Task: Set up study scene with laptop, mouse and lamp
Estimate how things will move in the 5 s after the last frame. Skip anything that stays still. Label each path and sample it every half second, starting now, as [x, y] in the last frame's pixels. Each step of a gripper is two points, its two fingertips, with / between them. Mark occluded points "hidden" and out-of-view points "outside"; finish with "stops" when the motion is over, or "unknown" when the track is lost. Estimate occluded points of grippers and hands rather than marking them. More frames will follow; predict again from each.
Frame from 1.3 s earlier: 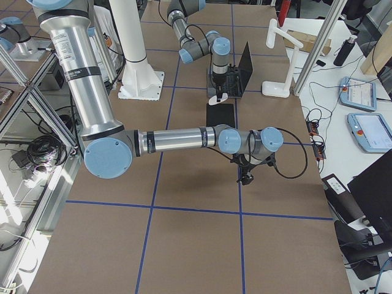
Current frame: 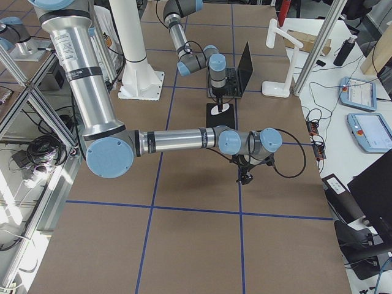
robot's left gripper: [220, 105]/[220, 112] [221, 103]/[221, 113] [221, 88]/[221, 97] [218, 59]/[216, 66] [222, 34]/[218, 40] [226, 13]/[223, 18] [227, 3]/[224, 8] [224, 1]/[221, 5] stops
robot's right gripper: [232, 163]/[238, 181] [231, 163]/[238, 180] [232, 162]/[239, 179] [234, 163]/[241, 180] [236, 175]/[242, 194] [235, 180]/[239, 199] [235, 178]/[239, 198] [236, 176]/[239, 196] [236, 173]/[239, 191] [244, 167]/[248, 186] [246, 165]/[251, 183]

